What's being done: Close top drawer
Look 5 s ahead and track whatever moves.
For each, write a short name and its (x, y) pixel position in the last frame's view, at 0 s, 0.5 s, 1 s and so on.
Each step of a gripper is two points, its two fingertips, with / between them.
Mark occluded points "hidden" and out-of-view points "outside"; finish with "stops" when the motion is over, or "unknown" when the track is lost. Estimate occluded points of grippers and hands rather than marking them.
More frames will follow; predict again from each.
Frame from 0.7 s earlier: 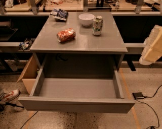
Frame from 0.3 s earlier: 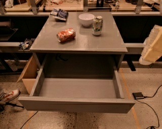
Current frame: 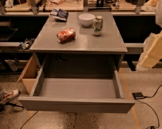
robot gripper with yellow fingers: (140, 69)/(142, 8) (134, 87)/(136, 34) (129, 99)/(130, 62) (125, 101)/(126, 85) (125, 94)/(124, 92) (123, 101)/(122, 99) (122, 106)/(121, 103) (121, 109)/(120, 106) (120, 109)/(119, 107) (120, 109)/(118, 107) (116, 105)/(115, 103)

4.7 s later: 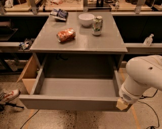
grey top drawer: (77, 82) (77, 79) (77, 77) (77, 74) (78, 72) (78, 70) (78, 67) (78, 65) (78, 63) stops
robot gripper with yellow fingers: (119, 109)/(118, 106) (114, 103)/(113, 101) (109, 98)/(108, 96) (105, 93)/(104, 92) (103, 90)/(103, 88) (102, 86)/(101, 85) (99, 81)/(99, 80) (97, 77)/(97, 75) (95, 74)/(95, 73) (95, 74)/(95, 73) (102, 78)/(102, 77)

